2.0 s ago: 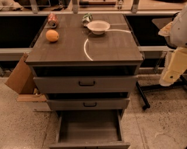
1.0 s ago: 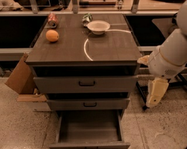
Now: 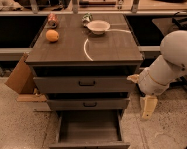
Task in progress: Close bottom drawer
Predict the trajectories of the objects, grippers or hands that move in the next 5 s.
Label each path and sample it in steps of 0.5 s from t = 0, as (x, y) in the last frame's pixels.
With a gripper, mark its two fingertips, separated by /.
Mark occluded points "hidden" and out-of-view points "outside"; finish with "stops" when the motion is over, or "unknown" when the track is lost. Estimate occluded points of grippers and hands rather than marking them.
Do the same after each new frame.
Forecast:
robot gripper with yellow fingers: (127, 78)/(143, 120) (124, 88)/(140, 127) (122, 98)/(137, 137) (117, 107)/(131, 145) (115, 111)/(129, 147) (113, 113)/(128, 148) (110, 118)/(127, 148) (108, 122)/(125, 148) (106, 131)/(120, 148) (106, 139)/(114, 148) (108, 145)/(110, 147)

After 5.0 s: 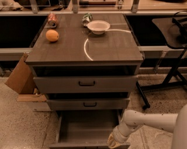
gray drawer with black handle: (90, 130) (90, 130) (90, 130) (90, 130) (90, 130) (90, 130) (90, 129) (90, 127) (89, 126) (90, 123) (90, 121)
robot gripper with yellow fingers: (108, 145)/(110, 147) (108, 148)/(110, 148) (108, 148)/(110, 148) (109, 148)/(111, 148) (108, 148)/(110, 148) (108, 148)/(110, 148) (108, 148)/(110, 148) (107, 146)/(109, 148) (107, 145)/(109, 147) (107, 143)/(109, 146) (107, 139)/(108, 142)

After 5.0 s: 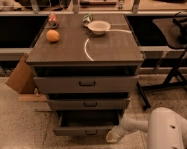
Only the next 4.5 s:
gray drawer with black handle: (90, 121) (89, 120) (89, 119) (89, 118) (89, 117) (89, 116) (89, 115) stops
robot gripper with yellow fingers: (107, 139)/(108, 142) (107, 134)/(109, 136) (108, 129)/(109, 132) (108, 127)/(109, 129) (109, 125)/(110, 127) (109, 123)/(111, 126) (110, 122)/(112, 124) (111, 120)/(113, 123) (112, 120)/(113, 122) (112, 125)/(113, 127)

